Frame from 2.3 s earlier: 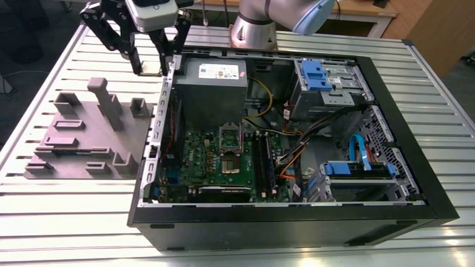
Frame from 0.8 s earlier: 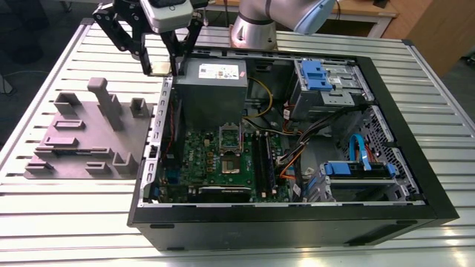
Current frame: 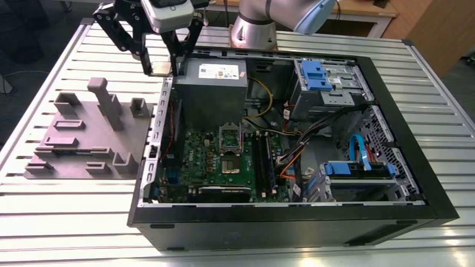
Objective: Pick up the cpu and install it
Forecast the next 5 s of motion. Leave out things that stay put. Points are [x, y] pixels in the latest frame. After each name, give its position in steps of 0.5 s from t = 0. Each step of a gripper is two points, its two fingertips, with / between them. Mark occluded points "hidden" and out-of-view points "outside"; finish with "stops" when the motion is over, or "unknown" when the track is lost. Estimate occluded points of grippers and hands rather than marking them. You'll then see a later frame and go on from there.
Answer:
square silver CPU chip: [161, 69] [161, 69] [161, 70] [165, 72] [171, 74] [184, 75] [191, 76] [197, 78] [203, 81] [210, 84] [219, 85]
gripper: [175, 75]/[151, 74] [175, 75]/[151, 74] [175, 77]/[151, 76] [175, 80]/[151, 79] [187, 80]/[163, 79] [198, 81]/[174, 80] [206, 81]/[183, 80] [209, 85]/[185, 84] [212, 89]/[188, 88] [222, 90]/[198, 89] [234, 91]/[210, 90]

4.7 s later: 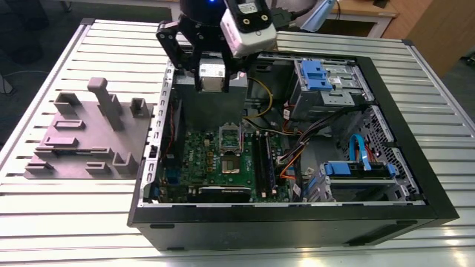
square silver CPU chip: [212, 85] [223, 85] [228, 85] [229, 85] [229, 86] [229, 87] [229, 87] [229, 87] stops
gripper: [227, 91]/[203, 90] [239, 91]/[215, 90] [241, 91]/[217, 90] [241, 91]/[217, 90] [241, 92]/[218, 91] [241, 92]/[217, 91] [241, 92]/[217, 91] [241, 93]/[217, 92] stops

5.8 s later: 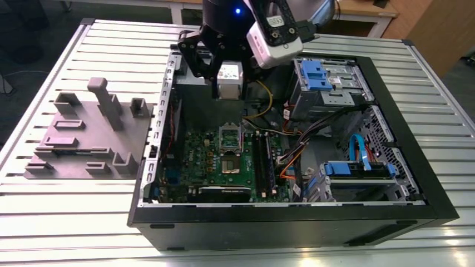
square silver CPU chip: [229, 92] [229, 96] [229, 97] [229, 99] [231, 102] [231, 105] [232, 109] [232, 112] [232, 113] stops
gripper: [241, 98]/[218, 97] [241, 101]/[218, 100] [241, 102]/[218, 102] [243, 104]/[220, 103] [243, 107]/[221, 106] [243, 111]/[221, 110] [244, 114]/[222, 113] [243, 117]/[222, 116] [243, 119]/[222, 118] [243, 119]/[222, 119] [243, 122]/[222, 122]

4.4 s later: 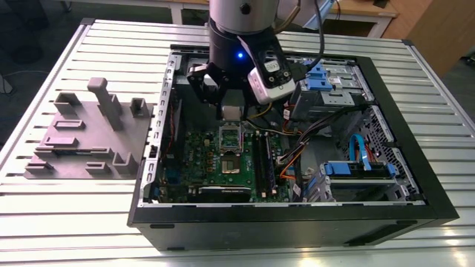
square silver CPU chip: [232, 113] [231, 117] [231, 120] [231, 123] [231, 127] [232, 131] [233, 135] [233, 137] [233, 141] [233, 144] [233, 147]
gripper: [243, 119]/[222, 118] [243, 122]/[222, 121] [243, 125]/[222, 124] [243, 128]/[222, 128] [243, 132]/[222, 131] [244, 137]/[223, 136] [245, 140]/[225, 140] [245, 143]/[225, 143] [245, 146]/[225, 145] [244, 149]/[225, 148] [244, 152]/[225, 152]

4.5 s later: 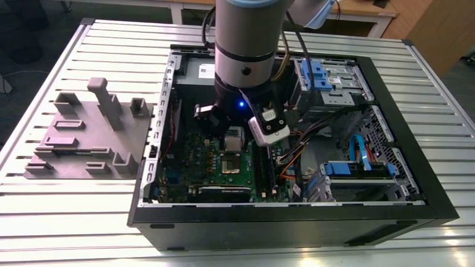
square silver CPU chip: [233, 144] [233, 147] [232, 150] [232, 152] [232, 155] [232, 157] stops
gripper: [244, 149]/[225, 148] [244, 152]/[225, 152] [244, 155]/[225, 154] [244, 158]/[225, 157] [243, 161]/[225, 160] [243, 163]/[225, 163] stops

